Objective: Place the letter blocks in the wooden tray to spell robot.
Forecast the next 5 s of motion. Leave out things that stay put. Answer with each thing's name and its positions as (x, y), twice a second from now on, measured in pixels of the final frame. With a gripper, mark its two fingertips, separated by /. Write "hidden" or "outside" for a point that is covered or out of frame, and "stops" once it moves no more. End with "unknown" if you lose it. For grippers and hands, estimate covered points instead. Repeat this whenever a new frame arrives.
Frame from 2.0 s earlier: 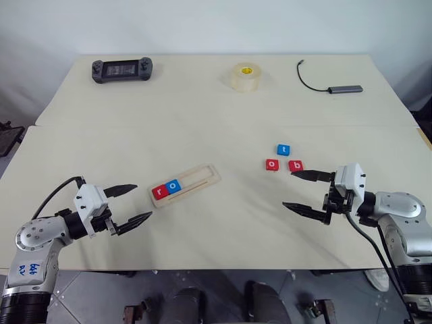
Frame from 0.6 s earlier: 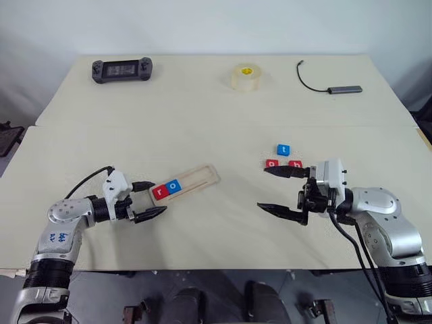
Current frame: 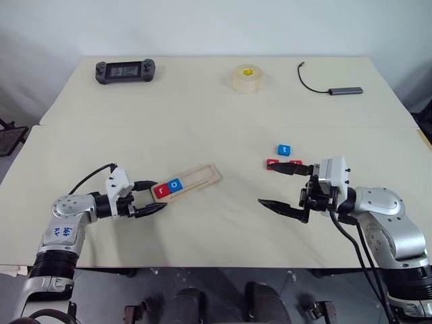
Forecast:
wooden tray: (186, 186) (225, 194) (236, 196) (237, 196) (234, 196) stops
red letter r block: (162, 191) (199, 193) (210, 193) (211, 193) (207, 193) stops
blue letter o block: (175, 186) (213, 192) (223, 193) (225, 193) (221, 193) stops
red letter b block: (296, 166) (298, 166) (300, 167) (302, 167) (296, 165) (297, 165) (302, 168) (308, 171) (314, 174) (305, 196) (304, 200)
left gripper: (158, 182)/(167, 204) (198, 182)/(200, 206) (195, 181)/(198, 206) (173, 178)/(180, 206) (175, 171)/(184, 200) (171, 173)/(182, 201) (174, 174)/(185, 202) (178, 175)/(187, 204) (182, 176)/(190, 207) (188, 177)/(196, 207) (189, 178)/(196, 209)
right gripper: (267, 166)/(258, 200) (298, 186)/(286, 217) (325, 194)/(306, 220) (352, 202)/(325, 222) (328, 146)/(302, 161) (302, 153)/(279, 163) (307, 158)/(287, 166) (314, 165)/(297, 171) (321, 172)/(306, 176) (315, 193)/(294, 196) (314, 192)/(294, 200)

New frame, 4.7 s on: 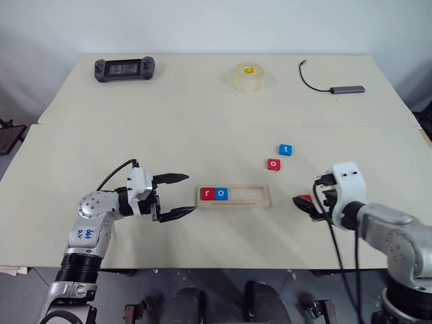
red letter b block: (304, 200) (303, 199) (301, 198) (261, 190) (236, 192) stops
left gripper: (189, 177)/(196, 207) (189, 179)/(196, 210) (190, 181)/(196, 213) (186, 180)/(195, 212) (185, 183)/(195, 215) (184, 183)/(194, 215) (181, 179)/(192, 209) (178, 172)/(189, 199) (180, 170)/(193, 198) (180, 171)/(193, 198) (180, 174)/(192, 201)
right gripper: (320, 193)/(293, 198) (310, 192)/(294, 201) (300, 191)/(296, 204) (257, 183)/(257, 197) (232, 180)/(233, 202) (262, 179)/(258, 205) (312, 178)/(297, 202) (356, 177)/(327, 193) (311, 142)/(288, 157) (296, 152)/(273, 162) (284, 161)/(264, 165)

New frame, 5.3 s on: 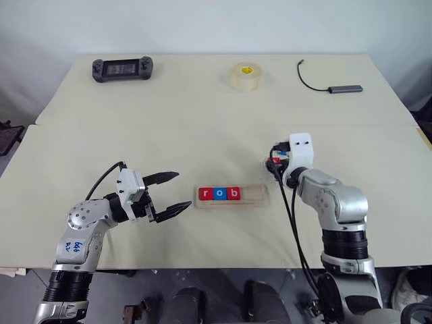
red letter o block: (273, 163) (303, 178) (306, 198) (304, 197) (308, 198) (288, 182) (252, 190) (247, 192) stops
left gripper: (180, 174)/(192, 202) (182, 171)/(193, 200) (190, 173)/(198, 202) (189, 177)/(198, 206) (189, 178)/(198, 209) (188, 181)/(197, 211) stops
right gripper: (281, 161)/(267, 164) (311, 177)/(296, 179) (318, 198)/(290, 201) (309, 185)/(302, 213) (300, 192)/(300, 205) (280, 176)/(281, 190) (245, 182)/(245, 195) (238, 182)/(238, 203) (244, 180)/(244, 193) (244, 188)/(244, 191) (240, 190)/(240, 193)

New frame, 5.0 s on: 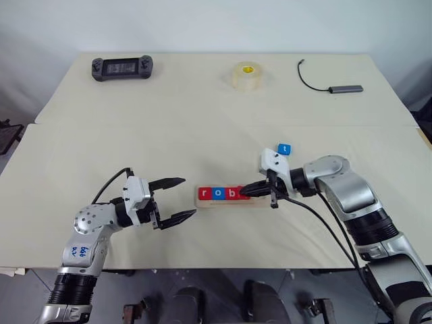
blue letter t block: (285, 150) (285, 150) (287, 150) (290, 151) (286, 150) (284, 150) (281, 150) (312, 176) (306, 193) (305, 194) (290, 193)
right gripper: (240, 190)/(240, 193) (236, 187)/(236, 190) (243, 188)/(244, 191) (328, 183)/(313, 198) (322, 179)/(302, 192) (304, 162)/(286, 170) (288, 149)/(273, 152) (320, 176)/(302, 177) (321, 191)/(289, 189) (307, 181)/(300, 204) (286, 181)/(285, 203)

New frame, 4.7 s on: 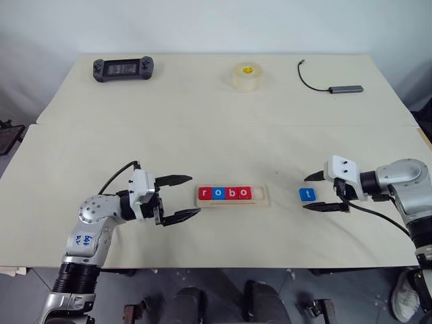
blue letter t block: (307, 194) (278, 191) (260, 191) (260, 193) (260, 194) (257, 193) (255, 192) stops
right gripper: (304, 180)/(302, 207) (274, 181)/(274, 200) (255, 183)/(256, 198) (259, 182)/(260, 201) (267, 186)/(268, 198) (265, 190)/(265, 192) (264, 190)/(264, 192) (260, 191)/(260, 194) (264, 194)/(264, 197) (258, 194)/(258, 197) (251, 196)/(252, 198)

